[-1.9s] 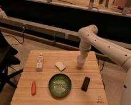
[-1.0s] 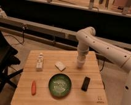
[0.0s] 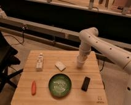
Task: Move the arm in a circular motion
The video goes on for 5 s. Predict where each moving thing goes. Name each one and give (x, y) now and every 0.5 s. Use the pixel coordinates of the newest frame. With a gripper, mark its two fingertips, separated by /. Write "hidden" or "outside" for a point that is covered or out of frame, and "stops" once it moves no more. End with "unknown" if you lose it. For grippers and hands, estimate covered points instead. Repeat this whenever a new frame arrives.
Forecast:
robot's right gripper: (82, 61)/(82, 61) (81, 60)/(81, 59) (77, 53)/(76, 52) (85, 53)/(85, 52) (90, 56)/(90, 55) (85, 56)/(85, 56) (86, 57)/(86, 56) (85, 57)/(84, 57) (85, 62)/(85, 61) (80, 65)/(79, 65) (82, 64)/(82, 63)

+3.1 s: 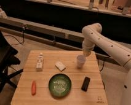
robot's right gripper: (85, 57)/(84, 56) (85, 57)/(85, 57) (85, 63)/(84, 62) (79, 65)/(79, 64) (82, 64)/(82, 63) (82, 62)/(81, 62) (81, 62)/(80, 61) (82, 61)/(82, 61) (76, 56)/(75, 56) (76, 55)/(76, 54) (78, 58)/(77, 57)

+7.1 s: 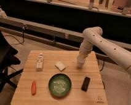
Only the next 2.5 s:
robot's right gripper: (83, 59)/(82, 59) (89, 62)/(88, 61) (85, 65)/(85, 64) (87, 62)/(86, 61) (85, 61)/(84, 60) (83, 60)/(83, 59)

